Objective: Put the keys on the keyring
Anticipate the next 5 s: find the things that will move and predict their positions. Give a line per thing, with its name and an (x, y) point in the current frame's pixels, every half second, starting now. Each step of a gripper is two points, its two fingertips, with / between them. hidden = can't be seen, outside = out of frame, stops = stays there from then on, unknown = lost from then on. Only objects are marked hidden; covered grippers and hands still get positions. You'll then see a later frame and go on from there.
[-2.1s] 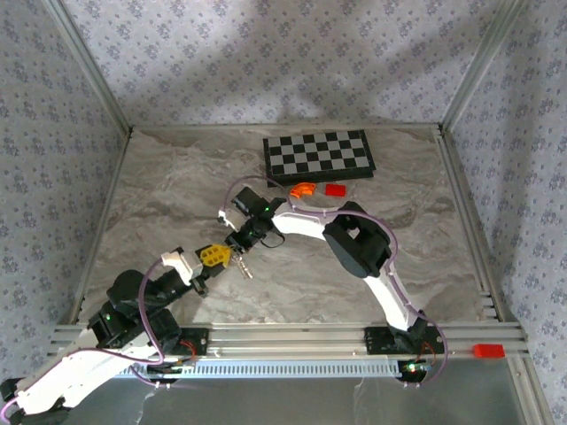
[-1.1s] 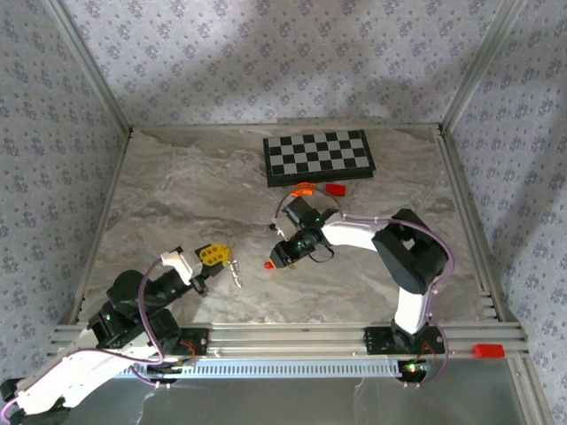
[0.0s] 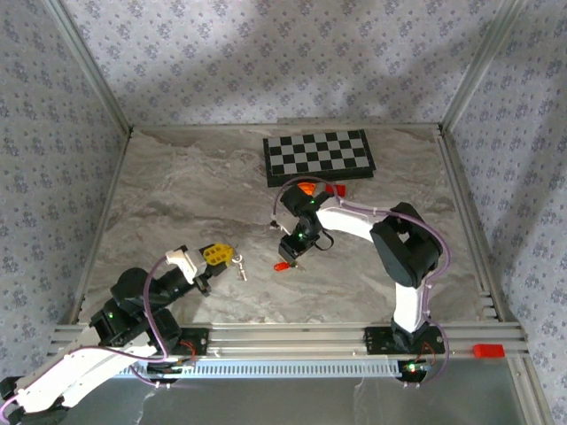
brass key with red tag: (289, 267) (289, 268) (289, 269) (289, 269) (289, 268) (293, 272) stops
robot's right gripper: (286, 258)/(293, 252) (284, 265)/(290, 260) (287, 266)/(291, 262) (290, 266)/(292, 263) (291, 264)/(292, 264) (299, 267)/(300, 266) (288, 265)/(296, 259) (294, 267)/(300, 263) (294, 269)/(299, 266) (294, 271)/(298, 268) (293, 272)/(296, 271)

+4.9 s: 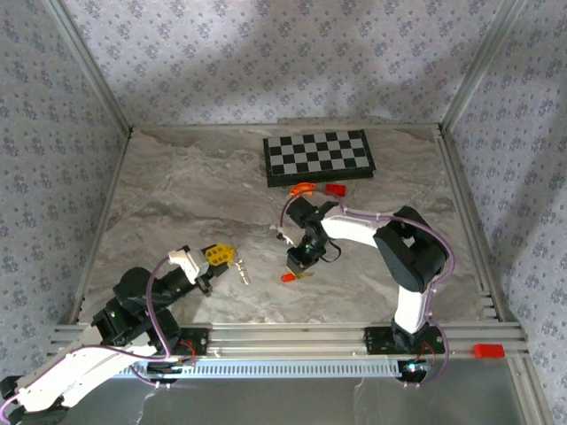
robot's right gripper: (293, 272)/(296, 270) (294, 272)/(295, 272) (293, 271)/(293, 271) (295, 268)/(295, 268) (298, 262)/(299, 262) (300, 264)/(310, 262) (302, 240)/(313, 236) (291, 264)/(297, 258) (288, 264)/(293, 255) (288, 268)/(292, 258) (293, 265)/(295, 259)

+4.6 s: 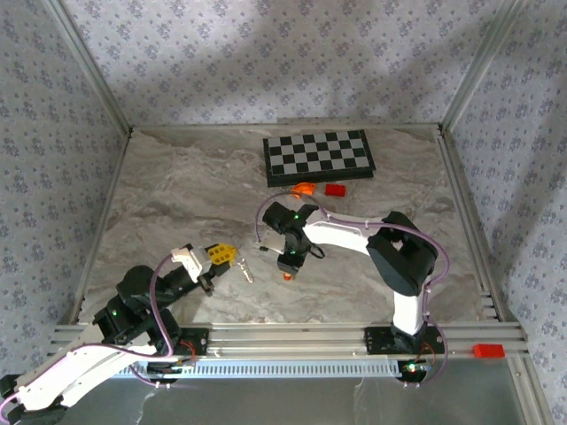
brass key with red tag: (290, 272) (290, 267) (290, 263) (290, 259) stops
robot's right gripper: (288, 268)/(292, 258) (293, 264)/(294, 259) (294, 261)/(294, 261) (297, 257)/(297, 257) (296, 251)/(306, 246) (295, 247)/(304, 240) (291, 257)/(298, 251) (293, 258)/(296, 256) (297, 255)/(298, 255) stops

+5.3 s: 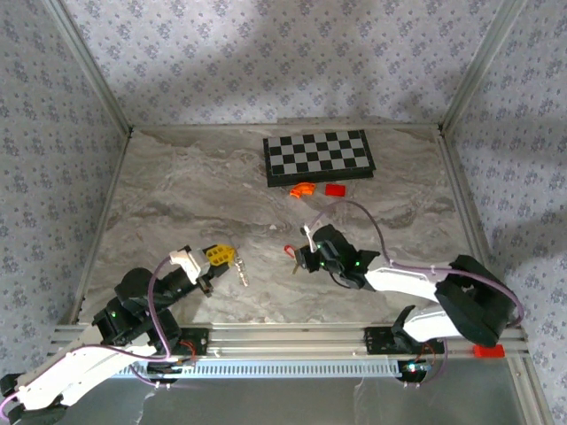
robot's right gripper: (297, 251)/(303, 248) (291, 247)/(297, 243) (291, 260)/(294, 257) (294, 260)/(296, 259) (294, 257)/(299, 254) (295, 254)/(303, 249) (293, 253)/(302, 248) (288, 258)/(296, 253) (291, 257)/(300, 251) stops

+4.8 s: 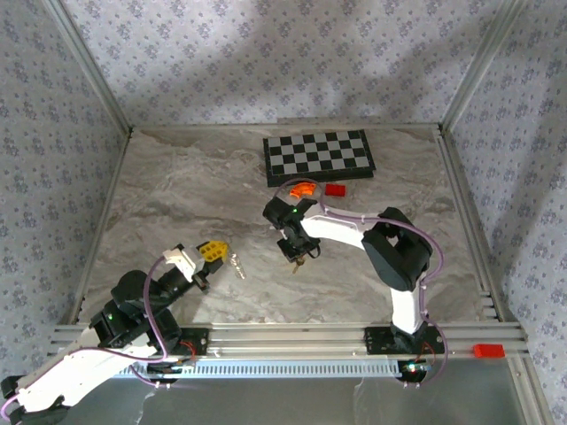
metal keyring with silver keys: (235, 259) (235, 259) (236, 259) (236, 259) (236, 259) (235, 260) (233, 262) (234, 262) (235, 261) (233, 263) (249, 274)
brass key with red tag: (294, 259) (298, 260) (301, 262) (304, 280) (306, 292) hidden hidden (306, 292) (306, 292) (300, 289) (285, 271)
robot's left gripper: (226, 244)/(226, 244) (226, 244)/(226, 244) (226, 244)/(226, 244) (226, 244)/(226, 244) (226, 244)/(226, 244) (224, 245)/(224, 245) (225, 246)/(225, 246) (225, 246)/(225, 246) (225, 246)/(225, 246) (225, 246)/(225, 246) (243, 257)/(243, 257)
robot's right gripper: (294, 256)/(303, 250) (296, 257)/(302, 253) (300, 256)/(303, 254) (300, 257)/(304, 254) (294, 281)/(301, 273) (300, 304)/(306, 293) (300, 304)/(303, 295) (304, 293)/(304, 292) (305, 287)/(305, 287) (301, 286)/(301, 286) (282, 263)/(282, 263)

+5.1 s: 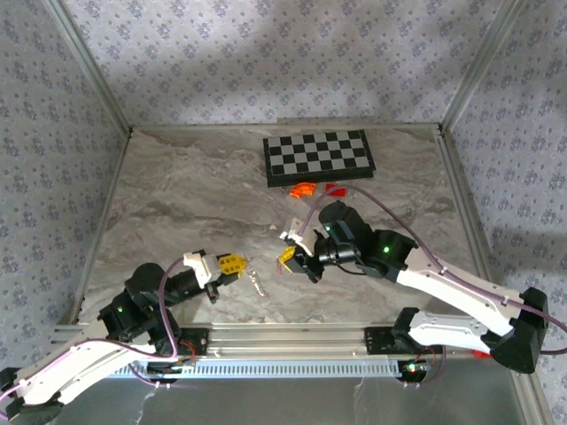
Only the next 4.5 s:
brass key with red tag: (282, 267) (277, 264) (272, 268) stops
robot's right gripper: (281, 261)/(281, 260) (277, 260)/(277, 260) (271, 262)/(272, 261) (270, 263)/(270, 263) stops

